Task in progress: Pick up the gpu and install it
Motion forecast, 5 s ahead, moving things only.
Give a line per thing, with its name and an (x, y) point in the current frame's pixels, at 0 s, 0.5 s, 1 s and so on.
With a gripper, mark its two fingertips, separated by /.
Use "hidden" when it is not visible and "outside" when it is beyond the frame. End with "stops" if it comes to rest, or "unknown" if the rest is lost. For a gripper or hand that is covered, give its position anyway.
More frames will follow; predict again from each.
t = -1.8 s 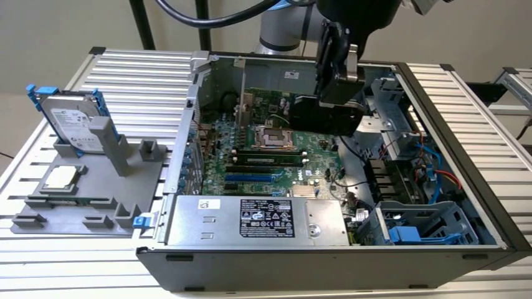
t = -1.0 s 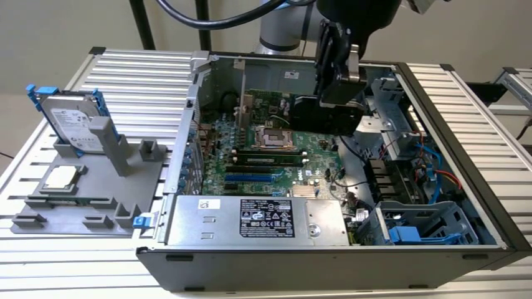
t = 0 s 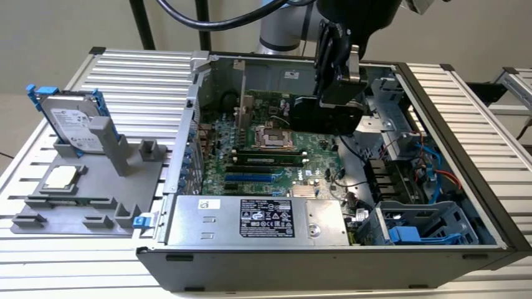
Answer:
graphics card with black cooler: (298, 111) (298, 113) (298, 116) (297, 118) (297, 119) (296, 121) (296, 122) stops
gripper: (319, 113)/(319, 113) (319, 114)/(319, 114) (318, 117)/(318, 117) (317, 119)/(317, 119) (317, 119)/(317, 119) (317, 120)/(317, 120) (317, 122)/(317, 122) (316, 124)/(316, 124) stops

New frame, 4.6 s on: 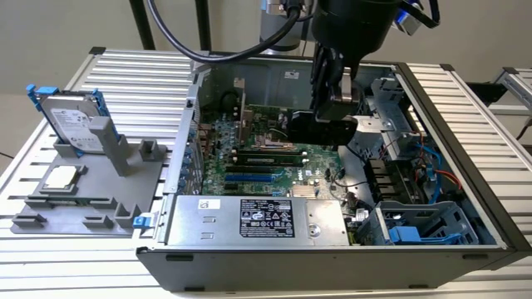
gripper: (316, 126)/(316, 126) (315, 126)/(315, 126) (315, 127)/(315, 127) (315, 127)/(315, 127) (315, 128)/(315, 128) (314, 131)/(314, 131) (313, 134)/(313, 134) (311, 129)/(311, 129) (309, 123)/(309, 123) (307, 118)/(307, 118) (306, 116)/(306, 116)

